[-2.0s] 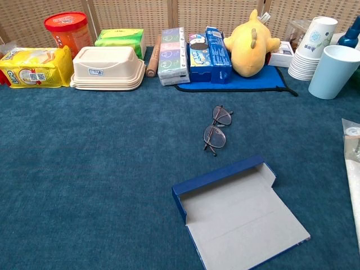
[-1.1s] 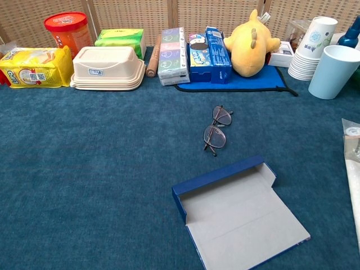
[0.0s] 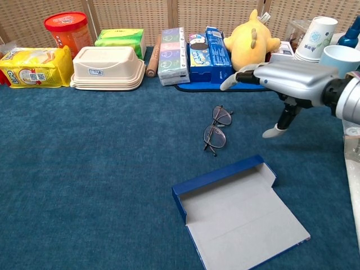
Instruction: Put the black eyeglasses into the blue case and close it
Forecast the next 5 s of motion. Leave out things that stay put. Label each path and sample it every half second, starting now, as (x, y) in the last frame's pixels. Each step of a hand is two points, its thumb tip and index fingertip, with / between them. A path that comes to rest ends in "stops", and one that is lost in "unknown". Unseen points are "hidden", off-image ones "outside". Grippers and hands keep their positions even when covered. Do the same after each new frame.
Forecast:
black eyeglasses: (218, 129) (218, 129) (214, 126) (210, 123) stops
blue glasses case: (238, 213) (238, 213) (238, 213) (238, 213) (238, 213) (238, 213) (245, 203) (271, 170) (287, 158) stops
five-fingered robot hand: (264, 136)/(222, 88) (236, 139)/(195, 91) (222, 137)/(181, 91) (214, 128)/(174, 78) (235, 145)/(185, 88) (252, 168)/(197, 108) (261, 161)/(211, 104) (282, 133)/(245, 79) (292, 119)/(255, 62) (263, 117)/(221, 61) (223, 128)/(182, 77)

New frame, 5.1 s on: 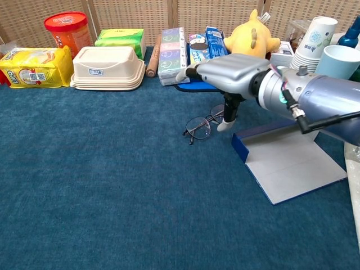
black eyeglasses: (209, 123) (209, 123) (209, 119) (209, 115) (209, 116) (210, 117) (207, 119) (207, 111) (223, 99) (270, 90) (293, 112)
five-fingered robot hand: (218, 129)/(177, 79) (211, 133)/(174, 86) (205, 130)/(170, 85) (208, 124)/(181, 91) (215, 123)/(197, 105) (212, 125)/(201, 113) (206, 125)/(200, 117) (207, 114)/(205, 108) (225, 100)/(223, 93) (273, 89)/(271, 83) (298, 111)/(295, 103)

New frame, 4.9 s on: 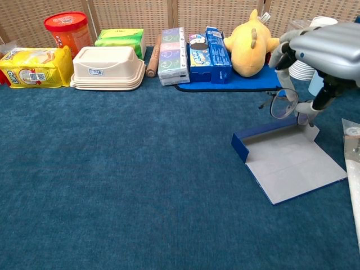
black eyeglasses: (291, 109) (292, 128) (284, 149) (282, 151) (281, 150) (275, 146) (272, 139) stops
five-fingered robot hand: (296, 107)/(293, 100) (300, 124)/(288, 111) (300, 136)/(268, 107) (305, 142)/(256, 91) (298, 153)/(248, 98) (282, 145)/(238, 94) (273, 138)/(233, 88) (275, 127)/(236, 84) (278, 109)/(248, 92) (290, 106)/(270, 105) (301, 114)/(285, 117)

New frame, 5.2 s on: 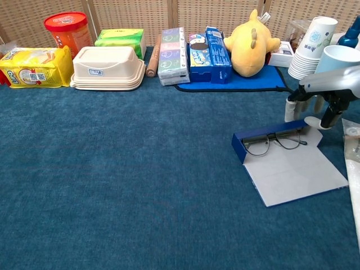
black eyeglasses: (274, 143) (270, 160) (262, 179) (254, 189) (252, 201) (253, 212) stops
blue glasses case: (287, 162) (281, 184) (272, 207) (262, 217) (261, 227) (262, 234) stops
five-fingered robot hand: (305, 120)/(289, 122) (305, 140)/(288, 141) (304, 160)/(284, 160) (281, 166)/(263, 168) (269, 175)/(250, 178) (271, 185)/(249, 187) (279, 180)/(246, 166) (294, 169)/(241, 128) (335, 206)/(270, 126) (354, 251)/(299, 153) (350, 269)/(293, 184)

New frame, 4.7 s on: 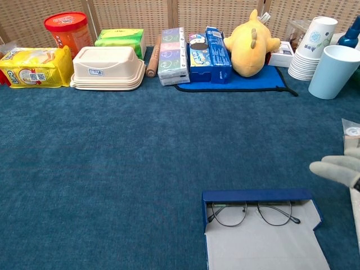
black eyeglasses: (253, 214) (253, 214) (253, 214) (253, 214) (253, 214) (252, 213) (248, 209) (245, 207) (235, 202) (223, 200) (217, 198)
blue glasses case: (263, 235) (263, 235) (263, 235) (263, 235) (263, 235) (262, 234) (260, 230) (258, 224) (248, 223) (238, 219) (228, 209)
five-fingered robot hand: (359, 269)/(310, 167) (343, 269)/(282, 195) (321, 269)/(265, 215) (312, 269)/(261, 215) (307, 269)/(259, 211) (304, 269)/(258, 200) (302, 268)/(268, 219) (299, 260)/(281, 241) (291, 259)/(286, 249) (281, 247)/(277, 237) (261, 225)/(244, 207)

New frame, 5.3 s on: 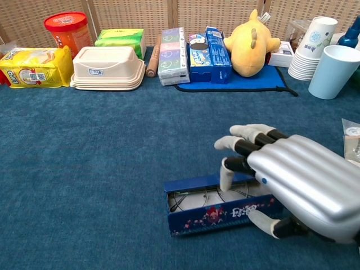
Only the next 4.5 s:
blue glasses case: (223, 202) (220, 199) (219, 196) (218, 195) (218, 195) (218, 195) (217, 196) (216, 188) (221, 156) (232, 132)
five-fingered robot hand: (249, 213)/(224, 190) (235, 198)/(206, 169) (224, 190)/(196, 164) (222, 188)/(189, 158) (232, 197)/(185, 154) (242, 209)/(184, 157) (237, 210)/(188, 169) (228, 200)/(193, 170) (230, 167)/(201, 138) (243, 136)/(213, 100)

